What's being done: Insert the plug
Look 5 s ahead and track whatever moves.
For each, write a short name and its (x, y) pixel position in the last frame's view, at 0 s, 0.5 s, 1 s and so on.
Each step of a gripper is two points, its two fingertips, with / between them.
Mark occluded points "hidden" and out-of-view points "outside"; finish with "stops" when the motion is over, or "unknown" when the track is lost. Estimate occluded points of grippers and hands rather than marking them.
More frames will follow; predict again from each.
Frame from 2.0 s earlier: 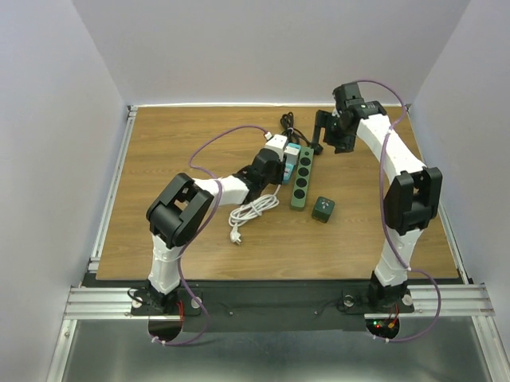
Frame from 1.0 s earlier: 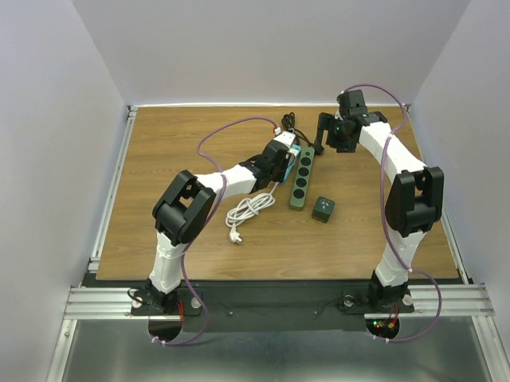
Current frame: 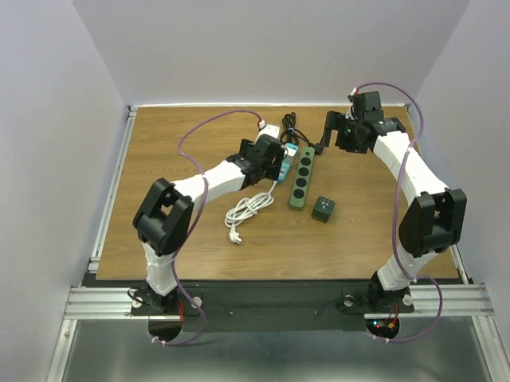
dark green cube plug adapter: (323, 209) (323, 209) (323, 209) (320, 207) (306, 190) (310, 153) (311, 147) (310, 145) (312, 147) (313, 145) (315, 143)
robot's left gripper: (249, 164)/(272, 171) (306, 192)/(328, 205) (313, 193)/(335, 206) (315, 201)/(329, 209) (296, 185)/(311, 186) (303, 154)/(313, 146) (309, 149)/(309, 135) (311, 148)/(309, 133) (313, 152)/(310, 136) (315, 152)/(310, 136) (302, 149)/(298, 131)
robot's right gripper: (322, 144)/(347, 149) (344, 138)/(369, 146) (348, 136)/(374, 145) (351, 135)/(377, 144) (355, 133)/(383, 137) (328, 149)/(347, 140) (319, 161)/(334, 142) (304, 165)/(318, 145) (305, 155)/(320, 135) (305, 155)/(314, 139) (307, 148)/(319, 138)

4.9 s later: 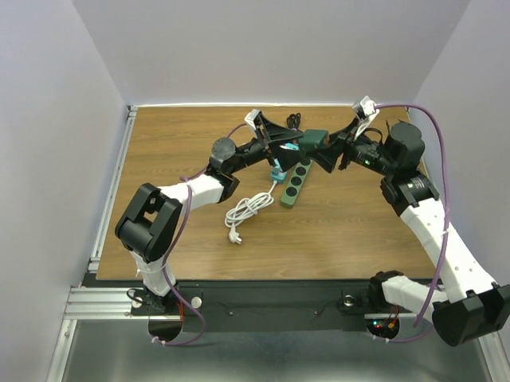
dark green cube plug adapter: (314, 142) (320, 143) (323, 155) (330, 156) (331, 159) (332, 163) (335, 173) (336, 186) stops
green power strip: (298, 177) (298, 177) (298, 177) (298, 177) (300, 180) (302, 186) (320, 209) (321, 214) stops
bundled black power cord: (297, 131) (297, 131) (297, 131) (297, 131) (298, 132) (302, 136) (320, 153) (322, 156) stops
robot's left gripper: (307, 152)/(302, 133) (281, 158)/(295, 151) (277, 180)/(298, 182) (281, 189)/(303, 195) (282, 194)/(294, 199) (286, 206)/(299, 211) (302, 228)/(315, 234) (303, 212)/(327, 222) (270, 178)/(294, 182) stops
robot's right gripper: (307, 149)/(318, 138) (315, 144)/(330, 142) (315, 159)/(331, 161) (323, 156)/(338, 158) (324, 157)/(339, 159) (323, 164)/(339, 167) (326, 171)/(342, 174) (328, 186)/(344, 190) (328, 192)/(345, 197) (331, 178)/(347, 185) (327, 184)/(342, 192)

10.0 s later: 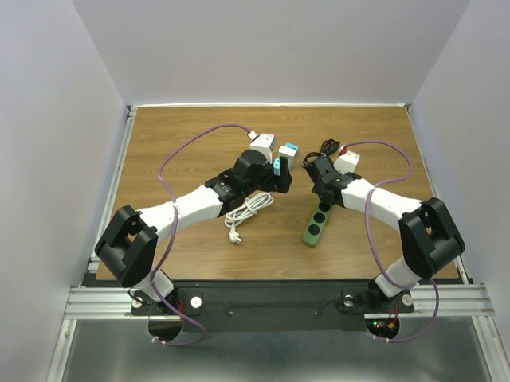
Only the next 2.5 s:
robot's left gripper: (267, 174)/(291, 179) (267, 174)/(291, 179) (267, 174)/(291, 179) (258, 172)/(283, 176) (219, 149)/(245, 147) (184, 148)/(213, 142)
robot's right gripper: (322, 191)/(338, 198) (322, 192)/(338, 199) (322, 193)/(338, 200) (316, 193)/(339, 201) (329, 165)/(357, 173) (383, 157)/(407, 171)

